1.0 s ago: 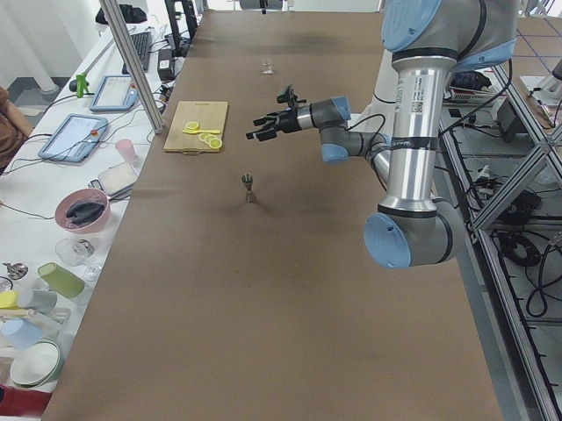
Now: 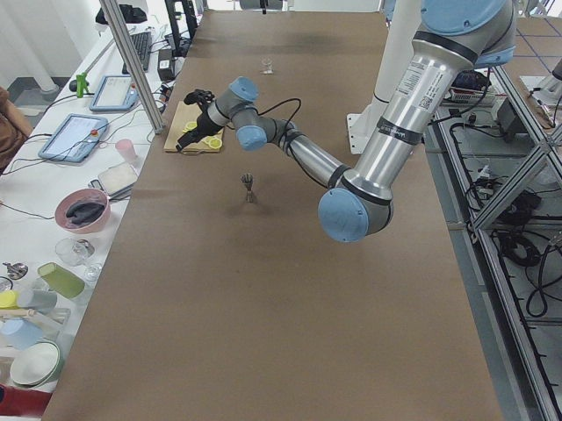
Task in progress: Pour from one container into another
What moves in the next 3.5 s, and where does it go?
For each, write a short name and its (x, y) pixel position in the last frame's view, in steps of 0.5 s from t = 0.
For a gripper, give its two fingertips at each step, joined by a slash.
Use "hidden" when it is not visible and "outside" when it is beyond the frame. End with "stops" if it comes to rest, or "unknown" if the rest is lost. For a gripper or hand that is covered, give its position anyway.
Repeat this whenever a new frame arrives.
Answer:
robot's left gripper: (180, 149)/(196, 142) (169, 181)/(191, 171) (199, 228)/(218, 209) (236, 278)/(247, 250) (249, 302)/(255, 270) (261, 308)/(266, 276) stops

